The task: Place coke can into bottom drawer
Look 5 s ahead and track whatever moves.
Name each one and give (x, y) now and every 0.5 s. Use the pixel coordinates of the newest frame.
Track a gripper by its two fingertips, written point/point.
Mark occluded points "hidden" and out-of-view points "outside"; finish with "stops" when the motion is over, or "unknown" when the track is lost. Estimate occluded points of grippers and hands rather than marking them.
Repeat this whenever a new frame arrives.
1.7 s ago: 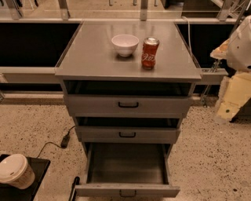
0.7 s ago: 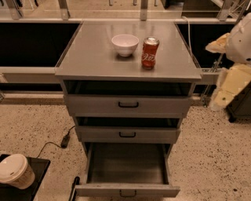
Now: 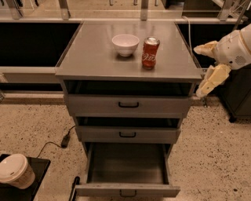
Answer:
red coke can: (150, 53) (150, 53) (150, 53) (150, 53) (150, 53) (150, 53) (147, 53) (145, 53) stops
robot gripper: (194, 49)/(198, 95) (194, 47)/(197, 91) (180, 44)/(181, 81) (163, 36)/(161, 66) (161, 27)/(156, 58) (160, 25)/(156, 56) (150, 30)/(146, 58) (143, 35)/(139, 62) (143, 37)/(138, 62) (140, 40)/(135, 59) (138, 41)/(134, 57)

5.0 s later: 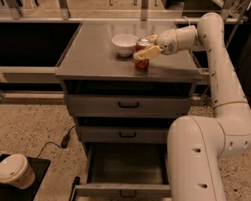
red coke can: (143, 53) (142, 53) (155, 50) (176, 44) (202, 21) (205, 21) (206, 30) (207, 48) (200, 91) (192, 99) (180, 112)
robot gripper: (138, 41)/(134, 57) (138, 41)/(133, 55) (152, 36)/(147, 52) (173, 27)/(166, 48) (194, 2)/(190, 26) (195, 2)/(192, 27) (196, 11)/(192, 38) (196, 30)/(192, 58) (191, 76)/(185, 100) (182, 84)/(179, 109) (172, 98)/(169, 120)

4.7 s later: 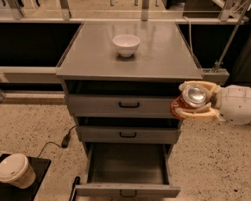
red coke can: (189, 102) (176, 117) (163, 131) (154, 143) (150, 148) (147, 153) (144, 156) (141, 158) (143, 161) (145, 166) (148, 169)
robot gripper: (180, 87)/(176, 111) (168, 103)/(165, 125) (156, 119)/(153, 138) (147, 131)/(144, 148) (144, 136)/(141, 152) (141, 142)/(138, 156) (139, 145)/(136, 159) (137, 148)/(133, 161) (139, 151)/(135, 163) (142, 157)/(138, 167) (145, 161)/(141, 169)

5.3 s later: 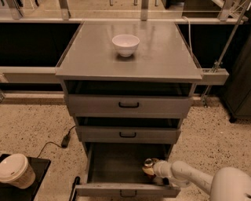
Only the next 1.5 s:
red coke can: (149, 169) (149, 169) (147, 167) (142, 163)
robot gripper: (147, 160)/(142, 168) (147, 160)/(142, 168) (150, 158)/(141, 171) (156, 155)/(139, 175)

